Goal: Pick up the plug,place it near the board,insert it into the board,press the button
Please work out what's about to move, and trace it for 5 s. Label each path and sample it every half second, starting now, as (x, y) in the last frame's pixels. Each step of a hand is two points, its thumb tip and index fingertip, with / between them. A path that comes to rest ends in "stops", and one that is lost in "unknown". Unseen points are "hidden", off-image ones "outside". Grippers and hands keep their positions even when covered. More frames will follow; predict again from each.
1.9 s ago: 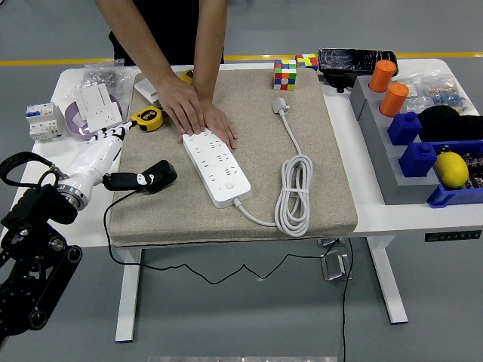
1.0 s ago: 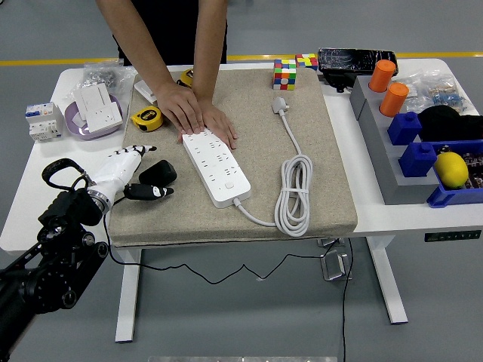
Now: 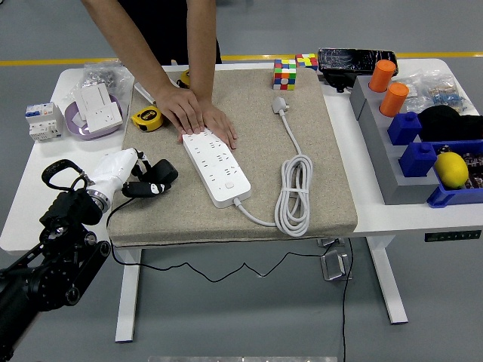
black power adapter plug: (159, 176) (165, 169) (195, 153) (205, 159) (198, 161) (196, 163) (194, 163) (192, 164) stops
white and black robot hand: (169, 186)/(150, 168) (175, 181)/(155, 163) (205, 167)/(187, 146) (214, 173)/(199, 150) (205, 174)/(191, 152) (204, 176)/(190, 153) (202, 176)/(188, 154) (200, 177)/(186, 154) (199, 178)/(186, 154) (198, 177)/(191, 142) (197, 177)/(192, 135)

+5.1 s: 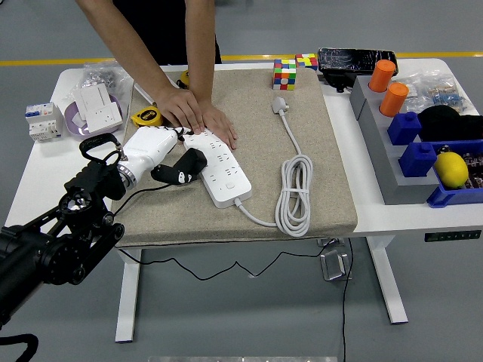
white and black robot hand: (196, 177)/(192, 134) (219, 164)/(197, 121) (220, 169)/(204, 149) (216, 173)/(199, 152) (220, 179)/(201, 154) (230, 182)/(208, 154) (234, 181)/(216, 149) (241, 168)/(223, 123) (230, 191)/(229, 140) (209, 201)/(222, 179) (223, 216)/(239, 192)

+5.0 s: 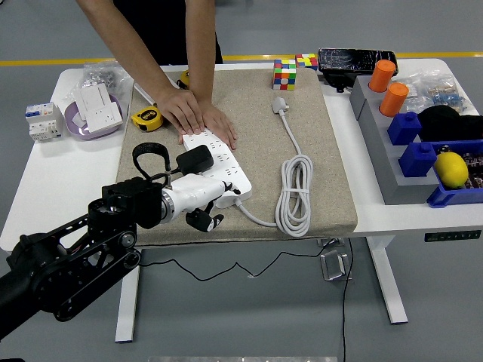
white and black robot hand: (223, 216)/(239, 192) (218, 214)/(235, 186) (215, 214)/(232, 185) (213, 217)/(232, 186) (212, 210)/(230, 178) (215, 152)/(224, 122) (188, 95)/(175, 61) (177, 86)/(152, 51) (204, 143)/(199, 104) (217, 183)/(232, 155) (213, 198)/(230, 172)

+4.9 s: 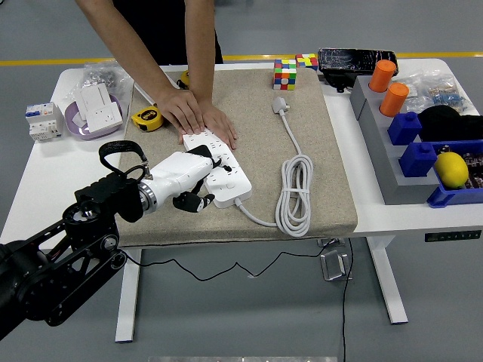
white and black robot hand: (214, 196)/(230, 170) (210, 207)/(227, 180) (213, 209)/(230, 182) (213, 211)/(230, 183) (214, 213)/(231, 184) (213, 213)/(230, 184) (212, 214)/(229, 184) (212, 217)/(230, 186) (212, 212)/(230, 183) (229, 174)/(242, 138) (228, 135)/(222, 102)

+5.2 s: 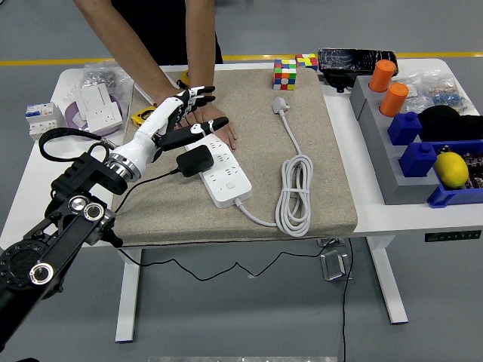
black power adapter plug: (195, 161) (195, 161) (195, 161) (195, 161) (195, 161) (195, 161) (195, 161) (194, 162) (193, 162) (182, 156) (166, 160)
white and black robot hand: (228, 120)/(214, 88) (225, 130)/(207, 96) (244, 190)/(236, 139) (234, 184)/(225, 132) (222, 177)/(211, 126) (212, 177)/(203, 133) (208, 176)/(197, 147) (206, 169)/(194, 149) (203, 167)/(192, 148) (193, 159)/(179, 143) (178, 162)/(163, 146)

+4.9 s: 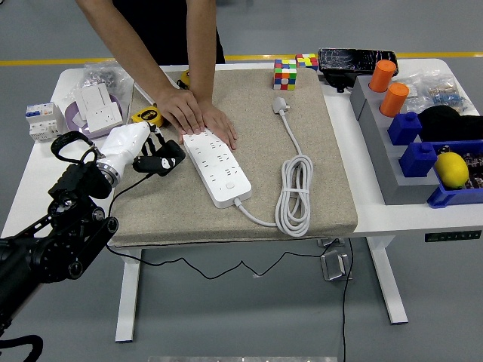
black power adapter plug: (167, 158) (165, 167) (165, 173) stops
white and black robot hand: (178, 161)/(164, 144) (176, 170)/(162, 154) (176, 171)/(163, 155) (156, 150)/(146, 124) (108, 90)/(104, 80) (33, 75)/(46, 74) (11, 74)/(33, 77) (14, 82)/(32, 90) (13, 92)/(30, 100) stops
human hand on the left: (197, 113)/(203, 130) (197, 113)/(203, 130) (197, 113)/(203, 130) (175, 87)/(178, 103) (118, 22)/(115, 35) outside outside outside outside outside outside

